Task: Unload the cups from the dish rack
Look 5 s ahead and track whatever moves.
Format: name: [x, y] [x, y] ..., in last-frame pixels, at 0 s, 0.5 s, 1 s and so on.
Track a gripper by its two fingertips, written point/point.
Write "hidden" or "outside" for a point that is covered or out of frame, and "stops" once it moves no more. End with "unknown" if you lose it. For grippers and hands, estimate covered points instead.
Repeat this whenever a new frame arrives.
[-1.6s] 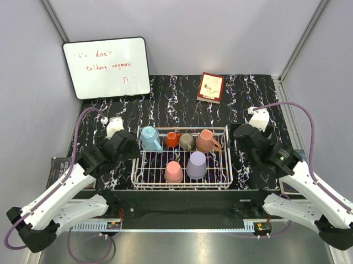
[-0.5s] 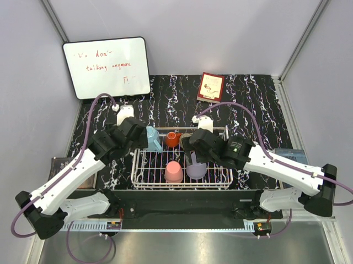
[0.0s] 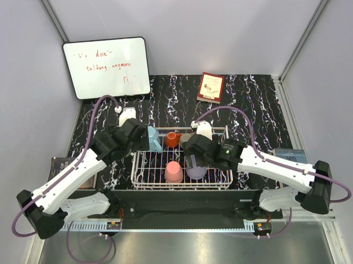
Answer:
purple plastic cup: [196, 165] [194, 156] [191, 147] [189, 132] [179, 117] [175, 115] [174, 113] [163, 106] [127, 97] [99, 106] [92, 110]
robot's left gripper: [124, 144]/[145, 143] [125, 145]/[146, 144] [125, 146]/[146, 144] [125, 138]/[145, 134] [155, 118]/[168, 119] [167, 116]/[175, 119] [174, 118]/[174, 118] [167, 106]/[168, 106] [126, 93]/[127, 92] [97, 106]/[98, 106] [97, 109]/[98, 108]
robot's right gripper: [189, 160]/[209, 156] [190, 162]/[204, 158] [187, 149]/[202, 146] [206, 118]/[220, 120] [184, 111]/[191, 114] [181, 110]/[185, 112] [181, 108]/[182, 111] [183, 106]/[189, 110] [208, 97]/[226, 104] [219, 118]/[239, 123] [218, 127]/[238, 131]

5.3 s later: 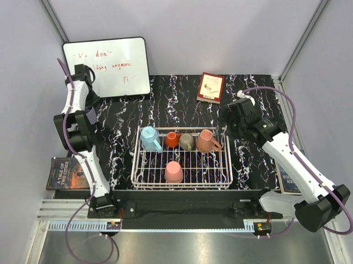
pink plastic cup: [174, 172] [174, 172] [174, 172] [174, 172] [174, 172] [174, 172] [174, 172] [174, 172] [173, 172] [172, 168] [192, 130]
robot's left gripper: [94, 109]/[95, 109] [97, 107]/[98, 106] [98, 106]/[99, 106] [100, 106]/[101, 105] [94, 106]/[101, 101] [90, 87]/[106, 76] [127, 127]/[148, 122] [121, 136]/[141, 131] [121, 138]/[142, 132] [121, 138]/[142, 132] [132, 133]/[151, 129]
robot's right gripper: [216, 130]/[236, 134] [216, 133]/[236, 136] [214, 133]/[234, 137] [213, 134]/[232, 138] [211, 134]/[231, 137] [213, 130]/[232, 135] [192, 145]/[211, 141] [169, 172]/[188, 163] [164, 175]/[182, 167] [164, 171]/[178, 164] [191, 117]/[205, 117]

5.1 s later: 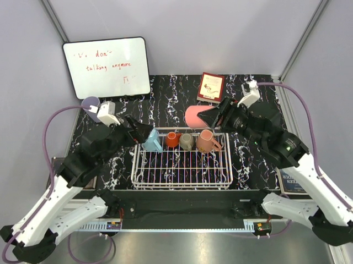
pink plastic cup: [200, 117] [186, 119] [182, 123] [180, 123] [135, 103] [105, 97] [93, 98] [92, 102] [93, 105] stops
robot's left gripper: [137, 130]/[153, 126] [166, 123]/[170, 123] [174, 120]/[176, 122] [179, 125]/[179, 125] [146, 105]/[147, 105] [102, 96]/[103, 96] [93, 92]/[94, 92] [97, 96]/[97, 95] [93, 97]/[101, 92] [85, 80]/[96, 72] [117, 129]/[136, 121]
robot's right gripper: [199, 114]/[210, 116] [188, 116]/[193, 119] [184, 120]/[186, 123] [183, 121]/[185, 124] [203, 108]/[217, 112] [211, 124]/[231, 129] [213, 133]/[233, 136] [209, 135]/[229, 137] [207, 134]/[227, 136] [209, 133]/[229, 135] [210, 128]/[230, 128]

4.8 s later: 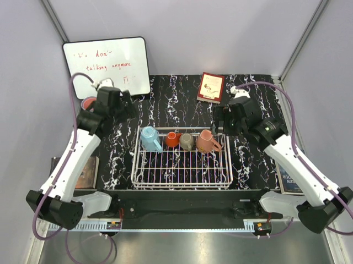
light blue mug: [151, 139] [151, 139] [151, 139] [152, 140] [153, 141] [154, 142] [166, 130] [178, 124] [182, 123] [182, 124] [182, 128]
robot's left gripper: [116, 118]/[135, 111] [120, 131]/[141, 125] [139, 136]/[159, 135] [144, 137]/[163, 137] [146, 137]/[163, 137] [146, 137]/[162, 137] [155, 124]/[170, 124] [167, 122]/[177, 120] [177, 121]/[180, 117] [179, 123]/[179, 120] [181, 127]/[179, 125]
robot's right gripper: [212, 127]/[232, 127] [195, 131]/[216, 128] [195, 130]/[216, 129] [197, 131]/[217, 130] [197, 132]/[217, 130] [197, 132]/[218, 130] [200, 128]/[221, 127] [201, 118]/[219, 119] [194, 123]/[207, 124] [189, 120]/[200, 121] [182, 124]/[189, 123]

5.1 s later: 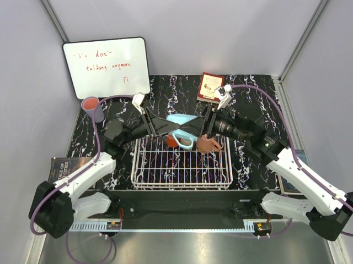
light blue mug: [183, 129] [185, 130] [199, 130] [246, 105] [263, 95] [263, 95] [263, 107] [263, 109] [263, 109] [264, 107] [264, 106]
robot's left gripper: [182, 127]/[180, 126] [184, 128]/[181, 127] [179, 127]/[183, 121] [159, 133]/[168, 123] [147, 146]/[160, 137] [144, 151]/[159, 143] [148, 150]/[162, 142] [148, 150]/[162, 142] [148, 150]/[162, 142] [145, 150]/[161, 143] [165, 133]/[185, 135]
robot's right gripper: [181, 127]/[186, 126] [185, 129]/[186, 129] [197, 129]/[198, 129] [240, 99]/[242, 99] [259, 83]/[260, 84] [261, 90]/[262, 91] [261, 101]/[262, 102] [260, 103]/[261, 104] [256, 102]/[261, 107] [257, 81]/[266, 92] [233, 74]/[249, 86]

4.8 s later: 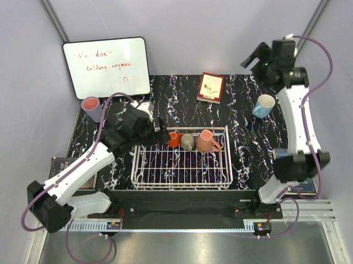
salmon pink mug: [207, 141] [207, 141] [207, 141] [207, 143] [206, 145] [206, 144] [208, 140] [202, 130] [201, 125] [205, 126] [209, 127]
robot's left gripper: [153, 140]/[171, 138] [188, 131]/[208, 138] [199, 133]/[217, 141] [200, 132]/[218, 138] [202, 139]/[215, 143] [200, 137]/[213, 143] [206, 128]/[218, 131] [198, 128]/[203, 123] [203, 117]/[204, 112] [209, 119]/[209, 115] [217, 121]/[216, 117]
robot's right gripper: [243, 64]/[258, 78] [238, 94]/[255, 105] [232, 111]/[248, 121] [230, 113]/[246, 122] [229, 115]/[245, 124] [230, 114]/[247, 123] [232, 113]/[249, 123] [228, 115]/[243, 124] [219, 121]/[229, 126] [212, 120]/[219, 124] [211, 123]/[215, 126]

